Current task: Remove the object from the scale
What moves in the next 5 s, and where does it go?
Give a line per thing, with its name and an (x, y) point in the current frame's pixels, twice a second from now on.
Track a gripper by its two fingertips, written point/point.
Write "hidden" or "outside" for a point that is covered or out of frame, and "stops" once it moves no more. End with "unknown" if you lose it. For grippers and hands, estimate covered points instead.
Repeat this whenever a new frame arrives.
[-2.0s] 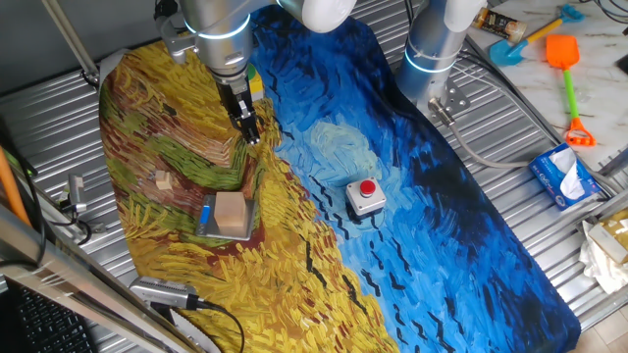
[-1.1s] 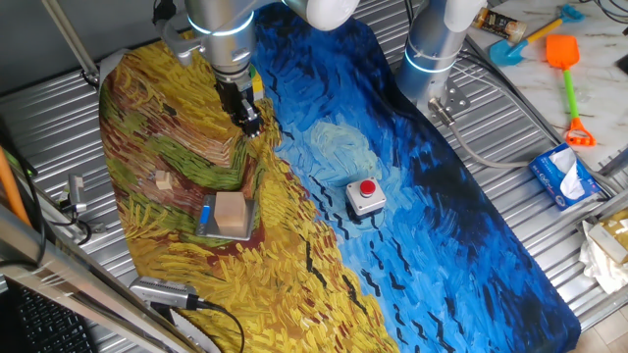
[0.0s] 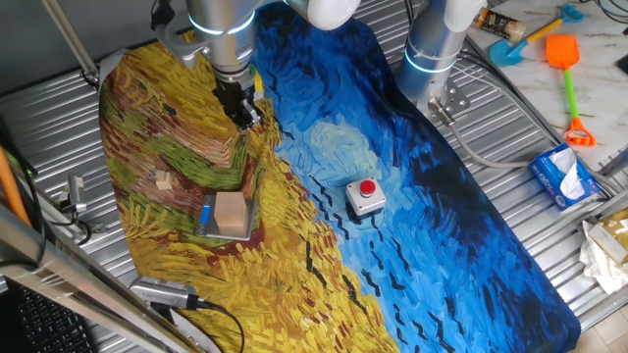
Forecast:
gripper: (243, 131)/(243, 131) (237, 139)/(237, 139) (225, 146)/(225, 146) (216, 167)/(216, 167) (214, 177)/(214, 177) (216, 182)/(212, 182) (224, 190)/(204, 188) (234, 194)/(196, 190) (239, 196)/(196, 191) (237, 200)/(203, 195) (243, 201)/(201, 195)

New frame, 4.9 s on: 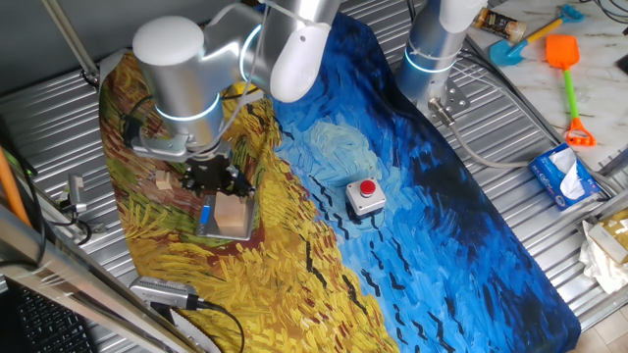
large wooden block: (231, 210) (231, 210) (231, 210) (231, 210) (229, 209) (227, 201) (224, 186) (220, 170) (221, 163) (223, 156) (226, 149)
gripper: (240, 201)/(202, 196) (246, 204)/(204, 198) (246, 207)/(213, 202) (245, 208)/(214, 202) (241, 208)/(217, 203) (238, 205)/(214, 199) (236, 187)/(213, 180) (231, 172)/(209, 165) (230, 163)/(208, 155) (235, 158)/(213, 149) (236, 150)/(215, 141)

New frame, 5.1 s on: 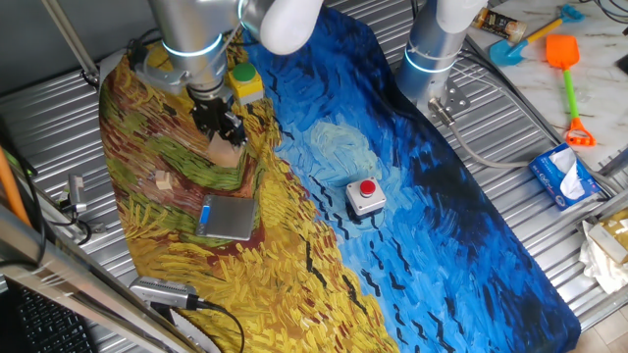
large wooden block: (226, 149) (228, 155) (231, 160) stops
gripper: (236, 150)/(216, 142) (239, 155)/(218, 147) (242, 161)/(222, 153) (243, 162)/(223, 154) (244, 162)/(223, 154) (244, 162)/(223, 155) (245, 162)/(221, 155) (246, 154)/(210, 143) (239, 146)/(209, 135) (236, 143)/(210, 130) (233, 142)/(224, 136)

